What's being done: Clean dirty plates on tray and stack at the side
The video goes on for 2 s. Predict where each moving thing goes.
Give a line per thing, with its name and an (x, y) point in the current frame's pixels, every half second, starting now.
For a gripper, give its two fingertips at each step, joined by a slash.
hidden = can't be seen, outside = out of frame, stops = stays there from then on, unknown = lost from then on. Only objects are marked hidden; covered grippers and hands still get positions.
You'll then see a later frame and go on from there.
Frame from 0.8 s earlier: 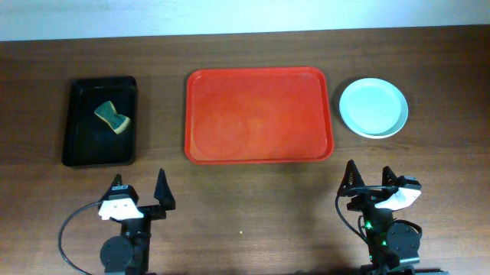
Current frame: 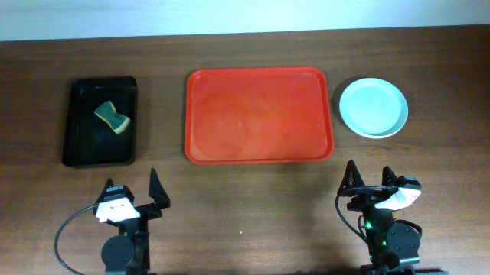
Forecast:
robot's left gripper: (112, 180)/(151, 170) (120, 175)/(162, 173) stops

